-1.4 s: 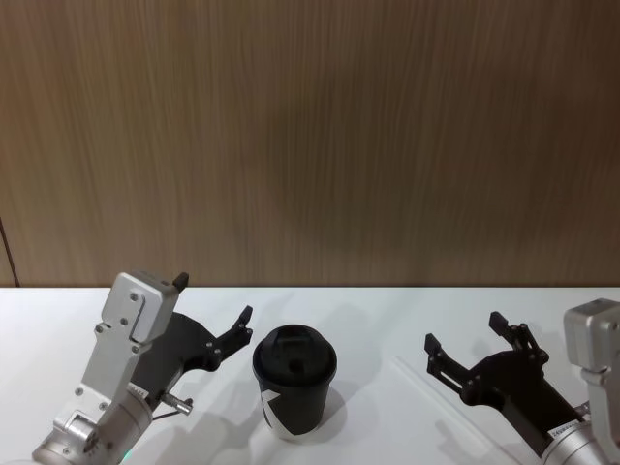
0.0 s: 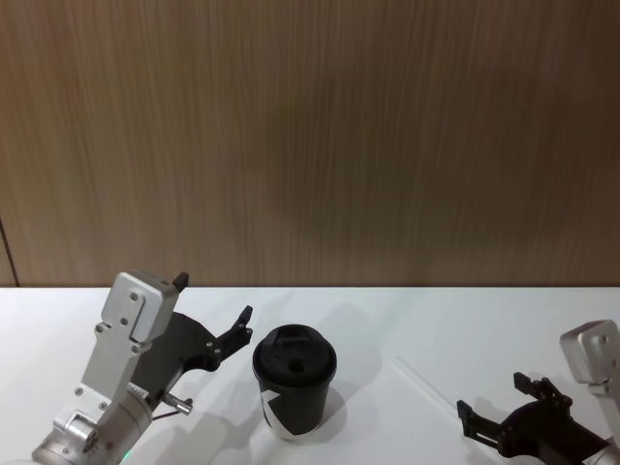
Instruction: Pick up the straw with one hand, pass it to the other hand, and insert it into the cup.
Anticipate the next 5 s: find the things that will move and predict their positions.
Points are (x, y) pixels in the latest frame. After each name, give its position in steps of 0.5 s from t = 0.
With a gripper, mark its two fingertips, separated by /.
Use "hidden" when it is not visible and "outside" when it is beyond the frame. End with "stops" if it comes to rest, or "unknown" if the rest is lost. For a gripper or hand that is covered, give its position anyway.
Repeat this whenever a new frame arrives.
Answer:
white straw: (458, 413) (458, 413) (458, 413) (458, 413) (458, 413) (458, 413) (458, 413) (457, 413) (454, 412) (451, 412) (455, 387)
robot's right gripper: (462, 404)/(517, 376) (465, 425)/(517, 394) (462, 437)/(512, 405) (460, 440)/(509, 408) (460, 440)/(509, 409) (459, 441)/(508, 410) (459, 443)/(505, 413) (471, 438)/(495, 422) (480, 443)/(484, 440) (478, 444)/(480, 443) (484, 416)/(485, 415)

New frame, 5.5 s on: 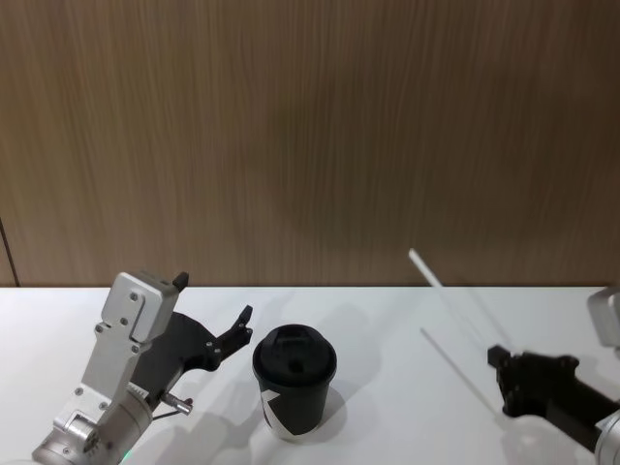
white straw: (461, 314) (435, 246) (390, 200) (349, 188) (339, 194) (335, 199) (332, 203) stops
robot's left gripper: (185, 274)/(247, 308) (185, 274)/(247, 308) (187, 271)/(249, 305) (193, 266)/(256, 299) (207, 254)/(268, 286) (221, 243)/(277, 269) (235, 229)/(286, 247) (259, 207)/(304, 218) (277, 187)/(319, 195) (293, 172)/(333, 177) (308, 161)/(346, 164)
robot's right gripper: (493, 351)/(495, 350) (477, 288)/(479, 287) (424, 256)/(426, 255) (384, 250)/(386, 249) (373, 258)/(375, 257) (368, 264)/(369, 263) stops

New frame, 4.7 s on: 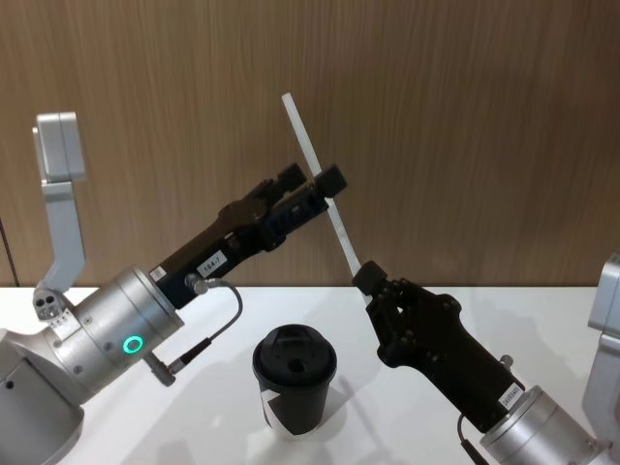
white straw: (330, 204) (330, 204) (330, 204) (327, 204) (323, 208) (317, 217) (306, 220) (298, 232) (289, 243) (282, 249) (281, 252)
robot's left gripper: (300, 166)/(339, 170) (310, 159)/(349, 161) (317, 154)/(340, 154) (313, 153)/(320, 153) (308, 158)/(309, 157) (300, 161)/(301, 161) (289, 162)/(290, 162) (281, 170)/(283, 171) (282, 191)/(284, 192) (277, 200)/(279, 202) (280, 203)/(283, 205)
robot's right gripper: (364, 267)/(366, 266) (364, 267)/(366, 266) (364, 267)/(366, 266) (364, 267)/(366, 266) (364, 267)/(366, 266) (355, 267)/(368, 261) (340, 272)/(378, 253) (333, 277)/(387, 251) stops

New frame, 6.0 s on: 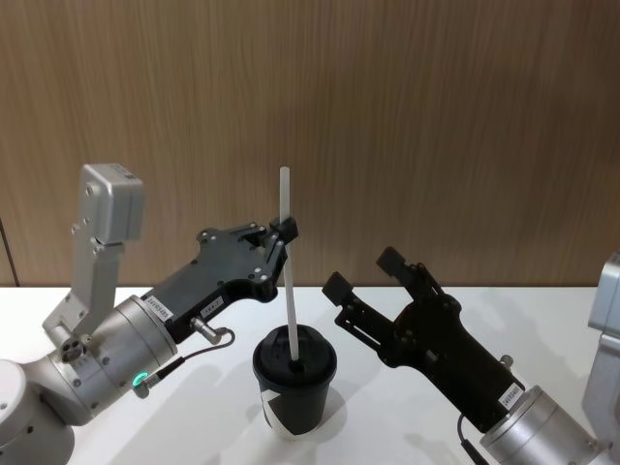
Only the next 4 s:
white straw: (289, 264) (291, 266) (292, 271) (293, 276) (291, 282) (286, 316) (284, 337) stops
robot's left gripper: (289, 218)/(291, 220) (291, 221)/(294, 223) (292, 226)/(294, 227) (292, 230)/(295, 231) (290, 235)/(292, 236) (287, 238)/(289, 240) (281, 236)/(303, 250) (253, 225)/(301, 250) (220, 215)/(274, 237)

